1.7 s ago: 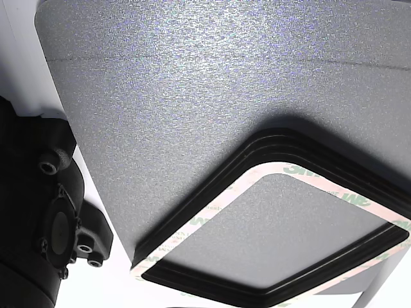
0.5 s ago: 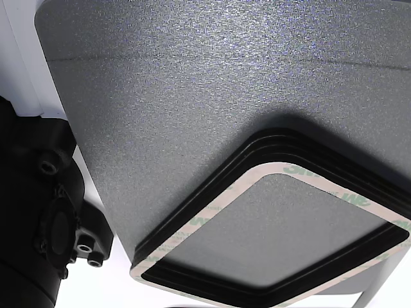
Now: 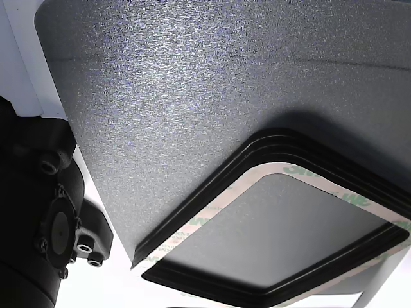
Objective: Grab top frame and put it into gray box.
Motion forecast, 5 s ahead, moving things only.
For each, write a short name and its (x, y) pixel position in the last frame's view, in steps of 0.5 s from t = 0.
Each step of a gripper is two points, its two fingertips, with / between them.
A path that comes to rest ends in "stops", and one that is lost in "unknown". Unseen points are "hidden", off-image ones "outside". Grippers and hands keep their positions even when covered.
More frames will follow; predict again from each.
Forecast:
black gripper with blue pads: outside outside outside (376, 285)/(404, 296) (375, 280)/(402, 292) (372, 273)/(398, 284) (369, 266)/(394, 277) (366, 262)/(389, 272) (362, 260)/(384, 268) (362, 259)/(380, 265) (364, 260)/(378, 265)

